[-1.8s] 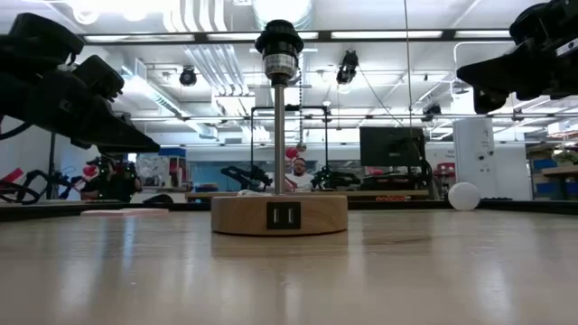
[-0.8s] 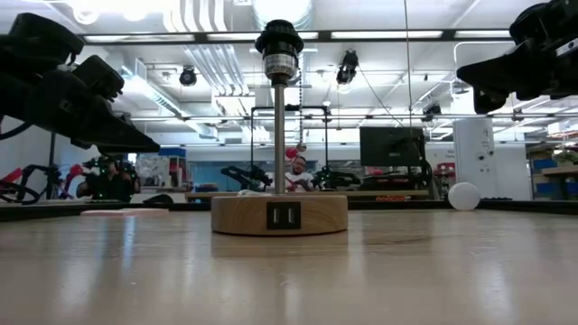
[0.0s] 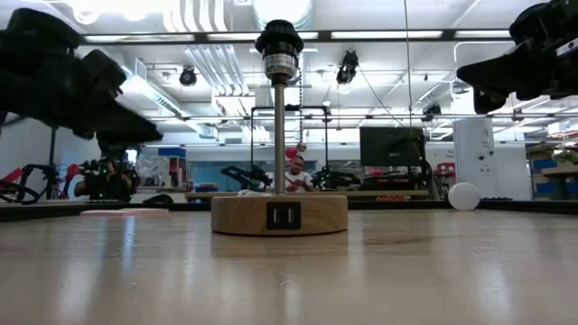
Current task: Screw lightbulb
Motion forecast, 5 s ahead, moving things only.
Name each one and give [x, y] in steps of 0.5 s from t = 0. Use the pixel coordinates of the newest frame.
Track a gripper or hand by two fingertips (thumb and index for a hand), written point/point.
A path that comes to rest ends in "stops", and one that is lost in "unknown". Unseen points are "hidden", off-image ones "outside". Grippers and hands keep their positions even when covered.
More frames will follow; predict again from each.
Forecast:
table lamp with round wooden base: [280, 140] [280, 140] [280, 140] [280, 140] [280, 140] [280, 140] [279, 140] [278, 140] [288, 132] [288, 135] [272, 152]
white power cord with plug and tag: [257, 204] [257, 204] [257, 204] [257, 204] [257, 204] [257, 204] [257, 204] [256, 204] hidden [248, 202] [210, 200]
human hand: outside outside outside outside outside [143, 190]/[146, 199] [147, 190]/[147, 199] [153, 190]/[148, 200] [154, 192]/[156, 199] [150, 179]/[149, 186] [135, 174]/[133, 181]
robot's left gripper: [161, 139]/[154, 131] [166, 20]/[156, 2] [166, 27]/[152, 6] [209, 90]/[199, 74] [264, 126]/[264, 120] [289, 153]/[293, 150] [291, 151]/[295, 148] [292, 151]/[293, 150] [298, 136]/[299, 134] [301, 141]/[303, 140] [268, 150]/[271, 149]
robot's right gripper: [458, 74]/[458, 74] [458, 74]/[458, 74] [458, 74]/[458, 74] [458, 74]/[458, 74] [458, 74]/[458, 74] [458, 74]/[458, 74] [458, 74]/[458, 74] [458, 71]/[458, 71] [448, 55]/[448, 55] [444, 53]/[444, 53] [432, 68]/[432, 68]

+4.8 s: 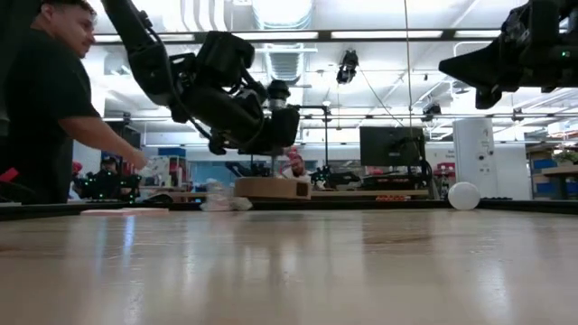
table lamp with round wooden base: [275, 148] [268, 157] [283, 162] [279, 162] [268, 162] stops
white light bulb: [464, 196] [464, 196] [464, 196] [464, 196] [464, 196] [464, 196] [464, 196] [462, 196] [457, 196] [451, 197] [449, 197]
white power cord with plug and tag: [225, 198] [188, 202] [197, 203] [195, 203] [190, 203] stops
human hand: [145, 160]/[144, 167] [119, 194]/[115, 202] [125, 195]/[121, 202] outside outside outside outside outside outside outside outside
robot's left gripper: [282, 153]/[284, 153] [271, 160]/[274, 160] [286, 166]/[294, 166] [255, 155]/[272, 160] [241, 155]/[264, 156] [233, 139]/[258, 130] [271, 179]/[301, 167] [265, 193]/[296, 185] [265, 191]/[296, 181] [265, 182]/[296, 170] [265, 182]/[295, 171]
robot's right gripper: [437, 67]/[437, 67] [425, 74]/[425, 74] [419, 92]/[419, 93] [418, 110]/[432, 114] [403, 112]/[425, 114] [425, 144]/[448, 141] [434, 165]/[460, 162] [449, 189]/[476, 182] [443, 189]/[471, 185] [437, 188]/[465, 188] [424, 174]/[448, 177]

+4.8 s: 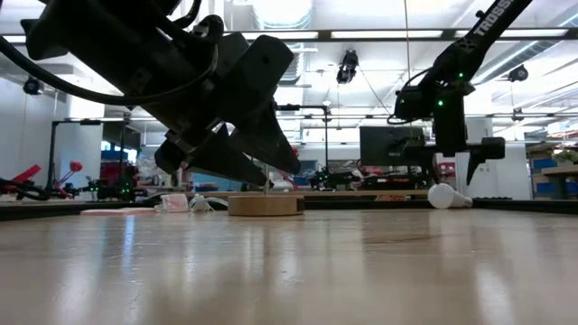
white light bulb: [448, 197] [451, 197] [451, 197] [449, 197] [447, 197] [444, 197] [441, 197] [440, 197] [440, 197] [438, 197] [431, 197]
robot's left gripper: [265, 182]/[295, 171] [265, 180]/[295, 170] [266, 179]/[296, 169] [266, 180]/[295, 171] [271, 180]/[300, 169] [272, 179]/[300, 170] [272, 178]/[300, 171] [274, 175]/[302, 167] stops
robot's right gripper: [440, 182]/[467, 183] [406, 165]/[427, 167] [431, 160]/[454, 157] [418, 164]/[435, 161] [460, 169]/[461, 163] [464, 183]/[458, 179] [455, 189]/[450, 186] [457, 182]/[451, 175] [460, 186]/[447, 181] [456, 191]/[440, 188] [453, 195]/[437, 193]

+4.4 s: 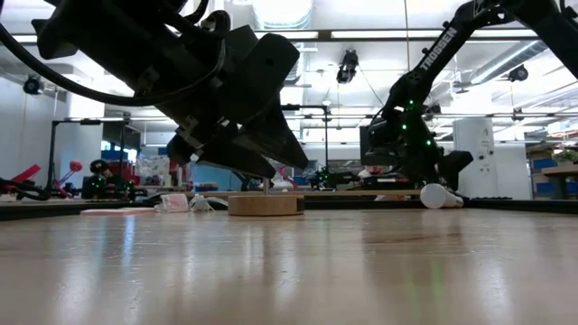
white light bulb: [440, 197] [432, 197] [425, 197] [417, 197] [409, 197] [402, 197] [400, 197] stops
robot's left gripper: [274, 175]/[303, 166] [275, 175]/[303, 166] [275, 175]/[303, 166] [271, 169]/[299, 159] [267, 162]/[295, 147] [270, 125]/[297, 108] [282, 103]/[310, 81] [289, 92]/[318, 64] stops
robot's right gripper: [456, 190]/[440, 186] [454, 195]/[438, 193] [444, 198]/[429, 195] [428, 195]/[414, 192] [413, 198]/[402, 196] [401, 168]/[392, 165] [433, 195]/[419, 188] [418, 213]/[406, 207] [419, 210]/[410, 206] [419, 210]/[412, 206] [419, 210]/[414, 207]

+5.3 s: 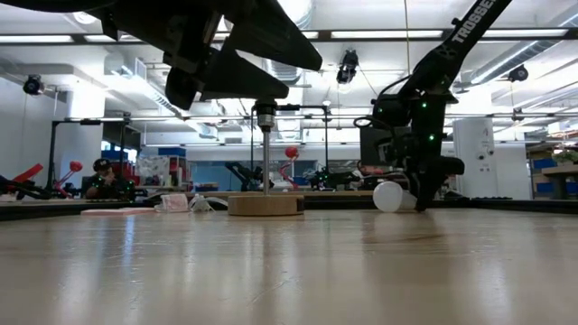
white light bulb: [395, 197] [391, 179] [385, 157] [368, 116] [340, 60] [325, 12] [325, 1] [324, 0] [319, 2] stops
robot's left gripper: [289, 90]/[317, 63] [288, 96]/[316, 70] [291, 104]/[318, 78] [283, 116]/[304, 84] [294, 77]/[321, 53] [298, 56]/[325, 24] [298, 6]/outside outside outside outside [328, 5]/outside
robot's right gripper: [420, 211]/[416, 209] [421, 206]/[417, 204] [405, 169]/[403, 169] [386, 134]/[383, 136] [349, 83]/[346, 88] [327, 13]/[323, 20] [331, 6]/[326, 14] outside [319, 12]/[314, 20] [317, 9]/[313, 17] [317, 6]/[312, 14]

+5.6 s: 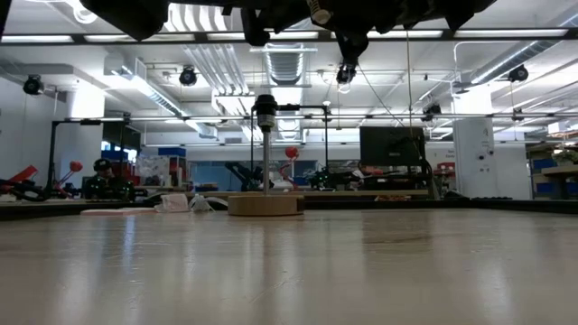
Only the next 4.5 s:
robot's left gripper: [332, 0]/outside [333, 1]/outside outside outside outside outside outside outside outside outside
robot's right gripper: [317, 6]/[312, 15] [317, 5]/[312, 15] [317, 5]/[313, 14] [317, 5]/[313, 14] [316, 3]/[312, 11] [316, 2]/[311, 10] [316, 2]/[311, 10] [316, 2]/[311, 10] outside/[312, 6] outside

